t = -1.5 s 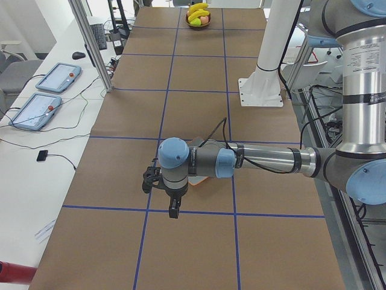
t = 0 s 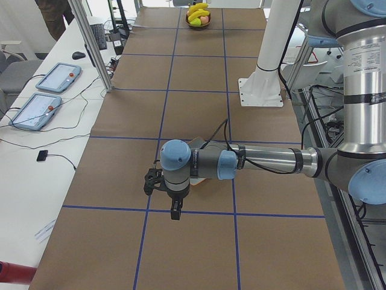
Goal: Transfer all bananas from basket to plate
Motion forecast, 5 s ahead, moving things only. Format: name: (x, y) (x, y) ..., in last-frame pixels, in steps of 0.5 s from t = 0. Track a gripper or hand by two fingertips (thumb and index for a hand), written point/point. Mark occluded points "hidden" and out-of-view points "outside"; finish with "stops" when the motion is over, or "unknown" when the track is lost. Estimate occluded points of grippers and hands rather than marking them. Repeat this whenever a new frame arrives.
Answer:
yellow banana: (198, 7) (198, 7) (198, 7) (198, 7) (198, 7) (198, 7) (198, 7) (197, 7) (194, 8) (185, 10) (175, 11)
hand on the left: outside outside outside (77, 52)/(78, 57) (78, 52)/(80, 57) (79, 53)/(81, 57) (79, 53)/(82, 57) (79, 53)/(82, 57) (79, 52)/(82, 56) (80, 45)/(83, 48) (81, 38)/(85, 40)
robot's left gripper: (177, 215)/(182, 193) (177, 216)/(182, 194) (178, 216)/(182, 194) (178, 216)/(182, 194) (178, 216)/(182, 194) (178, 216)/(182, 194) (177, 215)/(182, 194) (177, 215)/(181, 193) (177, 215)/(181, 193) (173, 211)/(178, 189) (154, 197)/(165, 178)
robot's right gripper: (195, 6)/(193, 1) (195, 8)/(192, 3) (197, 13)/(194, 8) (197, 15)/(195, 11) (197, 17)/(195, 13) (197, 18)/(195, 14) (197, 18)/(196, 15) (196, 17)/(195, 15) (192, 11)/(191, 9) (182, 4)/(181, 2) (170, 3)/(170, 2)

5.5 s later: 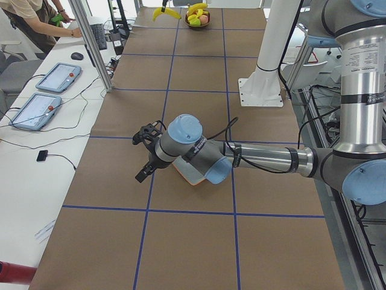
yellow banana: (166, 13) (166, 33) (169, 41) (171, 47) (174, 53) (173, 54) (174, 55) (177, 56) (178, 57) stops
hand on the left: (82, 31)/(86, 32) (94, 27)/(99, 28) (96, 26)/(101, 28) (96, 26)/(102, 27) (95, 27)/(101, 29) (82, 43)/(86, 46) (74, 53)/(78, 56) (75, 52)/(79, 55) (76, 52)/(80, 55) stops
robot's left gripper: (140, 178)/(156, 163) (140, 170)/(156, 155) (143, 135)/(157, 120) (154, 96)/(163, 80) (167, 73)/(175, 57) (177, 71)/(184, 55) (184, 70)/(192, 55) (187, 67)/(195, 52) (188, 65)/(195, 52) (190, 62)/(194, 55) (190, 61)/(194, 56)
robot's right gripper: (164, 13)/(164, 12) (163, 31)/(164, 31) (168, 43)/(169, 44) (170, 46)/(171, 47) (169, 50)/(171, 52) (170, 52)/(172, 53) (172, 52)/(173, 54) (174, 55)/(176, 56) (176, 54)/(177, 56) (177, 54)/(178, 56) (179, 49)/(180, 52)

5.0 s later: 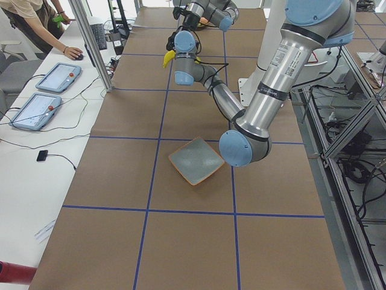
yellow banana: (181, 57) (183, 79) (186, 101) (187, 124) (186, 150) (190, 157) (193, 160) stops
hand on the left: (78, 52)/(81, 55) (72, 38)/(75, 40) (65, 23)/(69, 24) (60, 12)/(64, 12) outside outside outside outside outside outside outside
hand on the right: (63, 21)/(69, 23) (65, 18)/(70, 21) (67, 16)/(72, 19) (69, 14)/(73, 18) outside outside outside outside outside outside outside
robot's left gripper: (190, 62)/(194, 56) (193, 70)/(196, 64) (200, 94)/(203, 88) (202, 126)/(204, 120) (197, 153)/(200, 147) (197, 161)/(201, 153) (194, 162)/(202, 146) (185, 161)/(193, 143) (182, 161)/(190, 143) (182, 159)/(190, 142) (181, 157)/(189, 139)
robot's right gripper: (179, 48)/(181, 52) (174, 45)/(176, 47) (168, 38)/(169, 36) (170, 32)/(169, 28) (172, 28)/(170, 23) (173, 23)/(171, 18) (173, 20)/(171, 15) (180, 14)/(177, 8) (188, 5)/(183, 0) (191, 6)/(187, 1) (195, 10)/(191, 6)

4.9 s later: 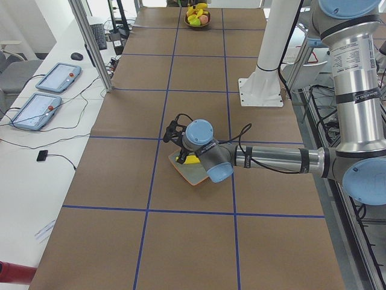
yellow banana: (197, 8) (195, 7) (193, 5) (189, 10) (181, 21) (174, 33) (171, 43) (175, 51) (177, 55) stops
robot's left gripper: (181, 157)/(189, 140) (180, 156)/(188, 138) (180, 156)/(188, 139) (179, 156)/(187, 139) (174, 148)/(183, 131) (167, 116)/(174, 99) (170, 81)/(173, 64) (177, 64)/(180, 47) (181, 63)/(183, 47) (186, 64)/(189, 48) (189, 63)/(191, 49)
robot's right gripper: (194, 10)/(190, 5) (196, 12)/(192, 8) (194, 11)/(191, 9) (185, 5)/(183, 3) (171, 10)/(170, 8) (165, 27)/(165, 26) (167, 49)/(167, 50) (173, 57)/(173, 58) (175, 55)/(175, 57) stops

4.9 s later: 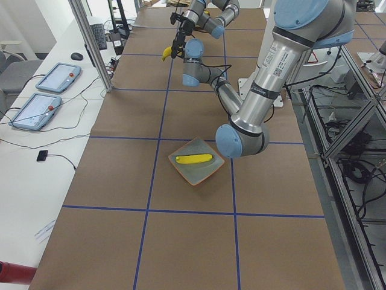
yellow banana: (178, 53) (178, 56) (179, 62) (179, 71) (183, 94) (187, 124) (191, 136) (195, 147) (197, 152) (198, 154) (198, 156)
robot's left gripper: (189, 64)/(191, 49) (190, 61)/(191, 53) (190, 61)/(191, 54) (194, 69)/(195, 63) (197, 96)/(198, 90) (203, 130)/(205, 124) (208, 144)/(210, 139) (209, 151)/(212, 145) (207, 152)/(214, 138) (198, 138)/(205, 122) (194, 135)/(201, 119)
robot's right gripper: (175, 52)/(175, 54) (174, 51)/(174, 54) (171, 42)/(171, 47) (165, 37)/(167, 40) (164, 29)/(165, 28) (170, 22)/(169, 18) (171, 20)/(170, 16) (170, 19)/(169, 15) (171, 19)/(170, 15) (176, 17)/(175, 13) (189, 7)/(186, 2)

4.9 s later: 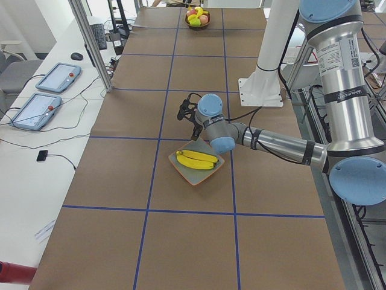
robot's right gripper: (187, 9)/(184, 4) (197, 3)/outside (200, 3)/outside (199, 0)/(204, 0) outside outside outside/(209, 2) (198, 4)/(206, 6) (196, 10)/(205, 11) (195, 12)/(203, 12) (195, 14)/(202, 14)

